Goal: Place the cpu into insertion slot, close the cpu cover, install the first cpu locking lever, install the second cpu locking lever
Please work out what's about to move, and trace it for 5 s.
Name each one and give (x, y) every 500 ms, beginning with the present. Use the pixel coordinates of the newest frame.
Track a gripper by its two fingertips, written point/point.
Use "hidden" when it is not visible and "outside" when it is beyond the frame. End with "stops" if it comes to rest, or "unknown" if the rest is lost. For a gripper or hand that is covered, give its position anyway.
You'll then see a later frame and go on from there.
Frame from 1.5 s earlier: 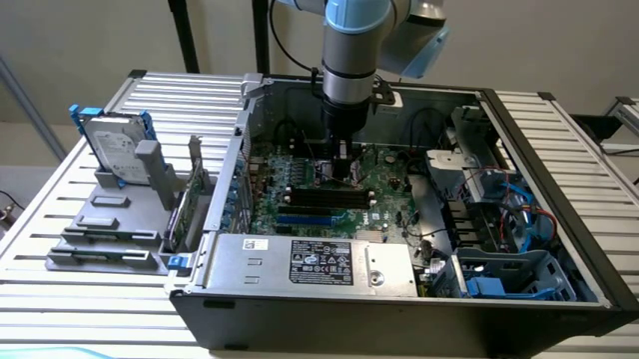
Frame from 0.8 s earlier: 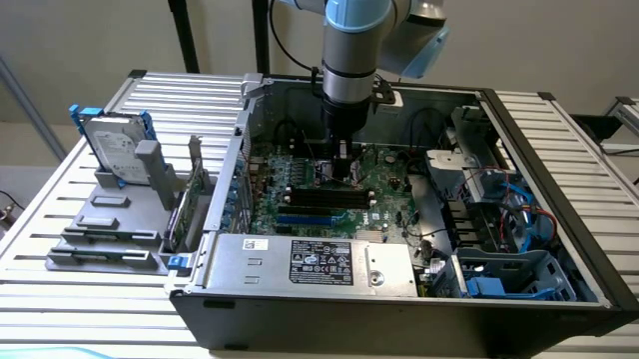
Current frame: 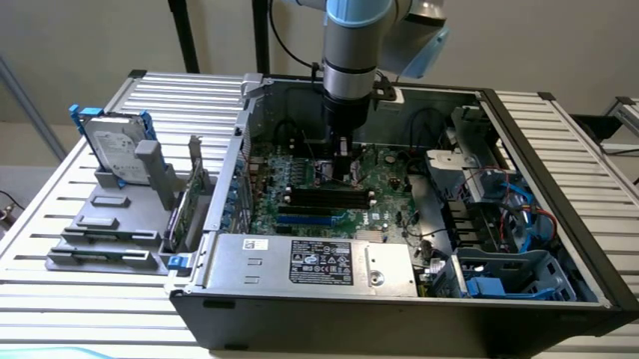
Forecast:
gripper: (337, 183)/(336, 164) (337, 181)/(336, 162) (334, 177)/(333, 166) (325, 174)/(325, 169) (318, 171)/(318, 171) (318, 171)/(318, 171) (318, 171)/(318, 171) (319, 171)/(319, 171) (329, 170)/(329, 170) (341, 165)/(341, 165) (354, 159)/(354, 158)

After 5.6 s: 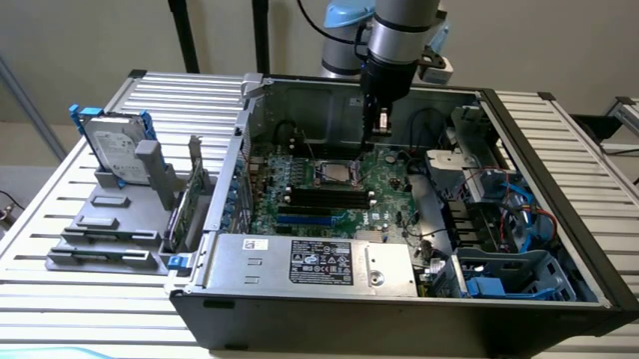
metal CPU socket cover: (363, 165) (363, 165) (363, 165) (363, 165) (363, 165) (363, 165) (362, 164) (360, 163) (355, 162) (352, 162) (349, 162)
gripper: (370, 151)/(370, 150) (383, 149)/(383, 148) (394, 151)/(394, 151) (395, 155)/(395, 154) (394, 157)/(394, 157) (391, 158)/(391, 158) (382, 158)/(382, 158) (373, 156)/(373, 156) (364, 155)/(364, 155) (358, 155)/(358, 155) (353, 157)/(353, 156)

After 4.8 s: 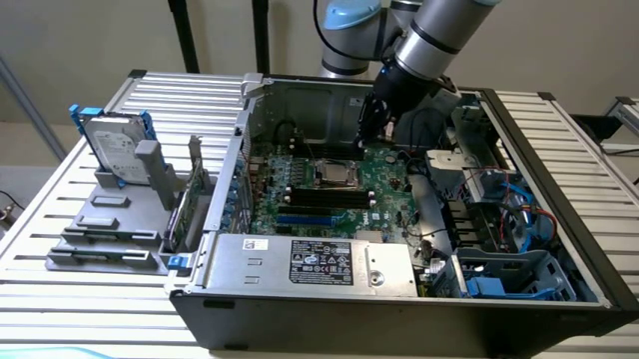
metal CPU socket cover: (350, 162) (347, 162) (344, 163) (342, 166) (339, 168) (337, 170) stops
gripper: (355, 156)/(355, 156) (350, 158)/(350, 158) (346, 159)/(346, 159) (336, 161)/(336, 161) (327, 165)/(327, 164) (326, 167)/(326, 167) (321, 171)/(321, 170) (316, 173)/(316, 173) stops

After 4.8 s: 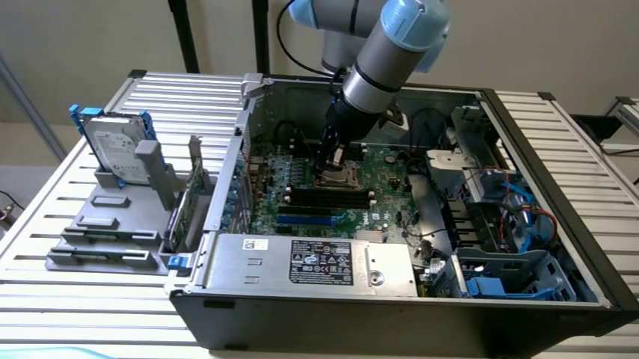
gripper: (316, 177)/(316, 177) (316, 178)/(316, 177) (316, 174)/(316, 173) (314, 171)/(314, 171) (305, 172)/(305, 171) (297, 172)/(297, 172) (297, 172)/(297, 172) (297, 172)/(297, 172) (297, 172)/(297, 172) (297, 172)/(297, 171) (291, 171)/(291, 170)

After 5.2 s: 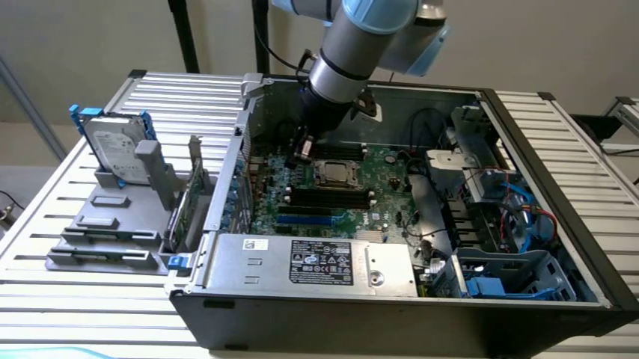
gripper: (290, 170)/(290, 169) (290, 166)/(290, 166) (290, 164)/(290, 163) (291, 162)/(291, 162) (292, 161)/(292, 161) (293, 159)/(293, 159) (294, 158)/(294, 158) (294, 154)/(294, 154) (294, 150)/(294, 149) (294, 146)/(294, 145) (295, 142)/(295, 142)

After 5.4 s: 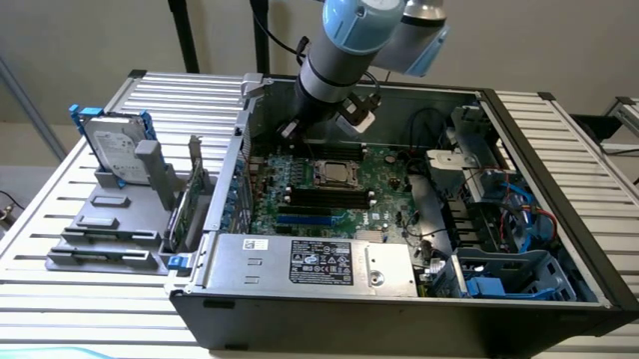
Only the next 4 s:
metal CPU locking lever: (310, 146) (311, 145) (312, 144) (313, 144) (320, 145) (326, 147) stops
gripper: (296, 140)/(296, 140) (298, 140)/(299, 140) (300, 139)/(300, 139) (302, 137)/(302, 137) (306, 136)/(307, 136) (317, 137)/(317, 137) (320, 139)/(320, 139) (320, 143)/(320, 143) (320, 145)/(320, 145)

